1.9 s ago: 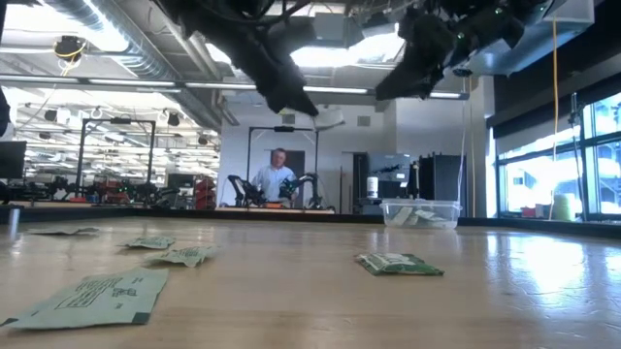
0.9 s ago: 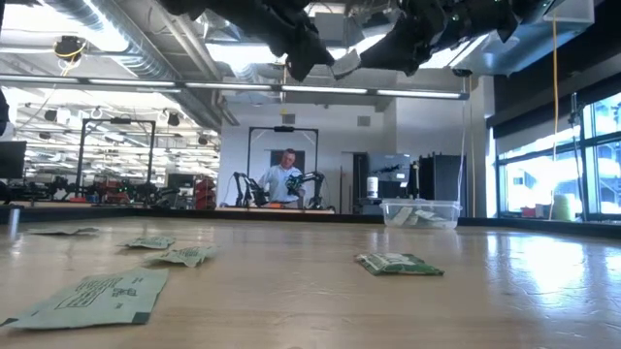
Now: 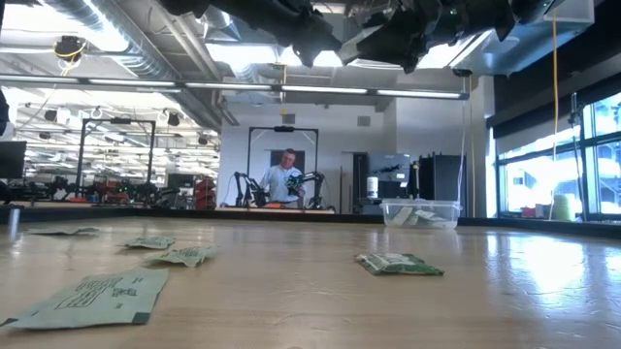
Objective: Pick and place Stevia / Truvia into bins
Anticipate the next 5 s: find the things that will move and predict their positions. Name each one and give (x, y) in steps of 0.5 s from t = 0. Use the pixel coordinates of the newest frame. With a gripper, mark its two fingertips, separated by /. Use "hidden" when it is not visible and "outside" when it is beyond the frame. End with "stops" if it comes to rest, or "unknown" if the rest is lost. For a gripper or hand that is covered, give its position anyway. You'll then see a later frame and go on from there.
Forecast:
light green sweetener packet: (350, 53) (352, 51) (386, 118) (400, 173) (402, 197) (404, 205) (405, 214) stops
robot's left gripper: (340, 45)/(340, 45) (338, 48)/(340, 50) (313, 73)/(315, 74) (301, 83)/(301, 79) (289, 97)/(288, 93) (283, 102)/(283, 98) (262, 119)/(260, 115) (168, 157)/(163, 154) (91, 206)/(85, 206) (100, 221)/(90, 222) (77, 241)/(66, 243)
robot's right gripper: (359, 48)/(359, 55) (359, 52)/(359, 53) (388, 110)/(388, 110) (406, 181)/(406, 181) (413, 196)/(415, 197) (424, 202)/(428, 202) (429, 190)/(434, 190) (411, 157)/(415, 157) (398, 147)/(402, 148) stops

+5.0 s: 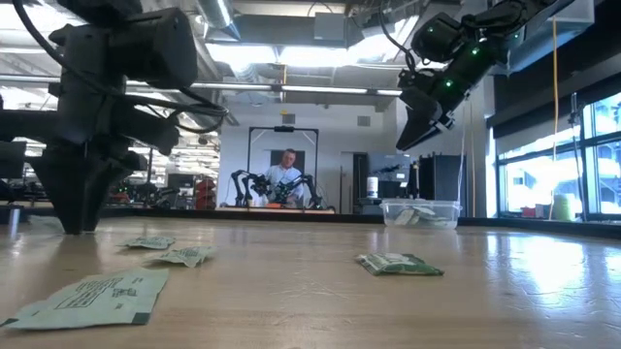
light green sweetener packet: (61, 226) (62, 226) (179, 167) (296, 55) (299, 26) (304, 6) (309, 2) (313, 1) (315, 3) (326, 24) (386, 127)
robot's left gripper: (77, 241)/(66, 243) (74, 242)/(73, 242) (196, 166)/(196, 166) (303, 37)/(303, 37) outside outside outside outside outside outside (293, 76)/(287, 73)
robot's right gripper: (398, 148)/(402, 148) (399, 148)/(402, 149) (398, 147)/(400, 147) (371, 90)/(365, 93) (334, 17)/(327, 21) outside outside outside outside (324, 10)/(324, 10) (389, 128)/(390, 128)

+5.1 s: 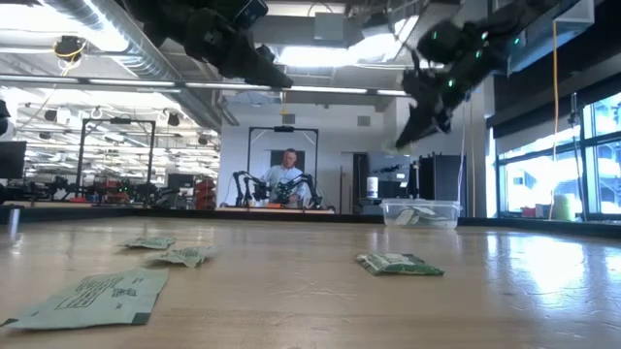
light green sweetener packet: (398, 147) (406, 190) (414, 202) (418, 207) stops
light green sweetener packet: (148, 242) (148, 242) (148, 242) (148, 242) (147, 242) (144, 242) (140, 242) (137, 242) (140, 238) (162, 214) (207, 153)
robot's left gripper: (291, 84)/(285, 81) (285, 92)/(279, 88) (276, 101)/(270, 97) (272, 102)/(265, 98) (234, 134)/(224, 132) (189, 211)/(169, 214) (151, 243)/(135, 245) (141, 249)/(136, 250) (142, 252)/(122, 256) (132, 252)/(129, 252) (248, 140)/(248, 140)
robot's right gripper: (397, 143)/(397, 143) (407, 193)/(407, 193) (414, 198)/(414, 199) (420, 190)/(426, 189) (406, 142)/(412, 143) (395, 135)/(399, 137) (393, 134)/(398, 137) (393, 134)/(398, 137) (393, 134)/(398, 137) (393, 134)/(398, 137) (383, 121)/(384, 124)

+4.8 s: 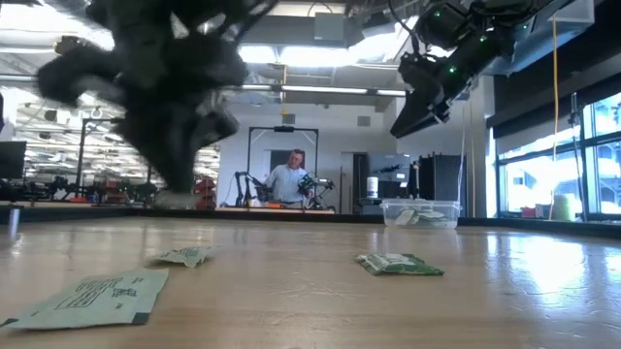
light green sweetener packet: (176, 200) (255, 83) (305, 14) (311, 15) (315, 15) (318, 14) (326, 27) (391, 152) (412, 197) (413, 206) (414, 214)
robot's left gripper: (185, 201)/(184, 201) (309, 38)/(309, 38) (309, 5)/(309, 5) (310, 5)/(310, 5) outside outside (312, 27)/(303, 23) (295, 99)/(291, 99) (282, 111)/(277, 109) (271, 109)/(261, 106) (247, 133)/(234, 130)
robot's right gripper: (392, 133)/(396, 136) (370, 89)/(365, 90) (352, 17)/(343, 19) (331, 5)/(322, 6) (331, 2)/(323, 3) (326, 3)/(326, 3) (340, 27)/(340, 27) (398, 143)/(398, 143) (416, 188)/(416, 188) (417, 188)/(421, 189) (387, 147)/(390, 149)

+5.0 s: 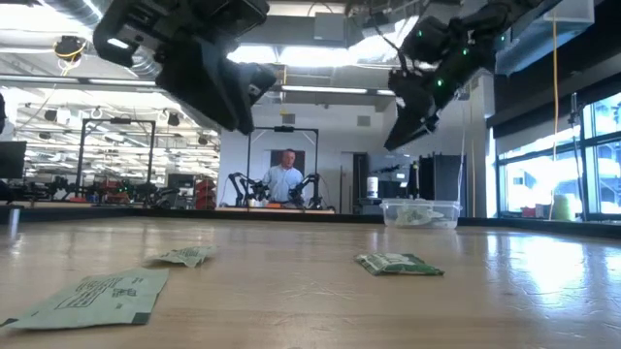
light green sweetener packet: (182, 256) (182, 256) (182, 256) (184, 255) (184, 252) (242, 175) (296, 97) (327, 48) (326, 43) (327, 40) (333, 50)
robot's left gripper: (247, 133)/(234, 130) (238, 131)/(225, 128) (225, 201)/(205, 204) (196, 259)/(175, 263) (182, 264)/(176, 266) (238, 174)/(238, 174) (306, 81)/(306, 81) (317, 41)/(317, 41) (318, 35)/(318, 36) (321, 28)/(321, 29) (313, 27)/(318, 37)
robot's right gripper: (387, 147)/(390, 149) (379, 129)/(379, 131) (381, 108)/(381, 112) (384, 101)/(383, 106) (384, 101)/(382, 106) (382, 97)/(380, 101) (358, 58)/(356, 65) (348, 46)/(347, 54) (337, 32)/(338, 43) (337, 38)/(337, 39) (341, 48)/(341, 48)

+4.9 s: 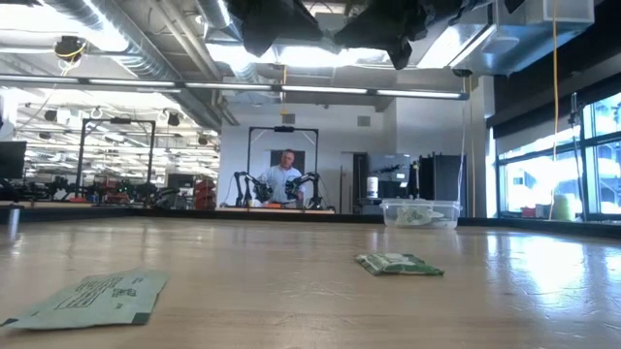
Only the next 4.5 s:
light green sweetener packet: (328, 43) (361, 96) (404, 174) (412, 204) (412, 215) stops
robot's left gripper: (316, 27)/(319, 36) (311, 61)/(314, 60) (311, 88)/(311, 81) (309, 89)/(310, 82) (300, 99)/(300, 91) (229, 134)/(224, 130) (99, 149)/(90, 145) (9, 158)/outside outside outside
robot's right gripper: (338, 41)/(338, 41) (377, 98)/(378, 98) (411, 169)/(411, 169) (419, 197)/(419, 198) (422, 199)/(429, 201) (418, 162)/(426, 163) (397, 123)/(401, 128) (388, 112)/(392, 118) stops

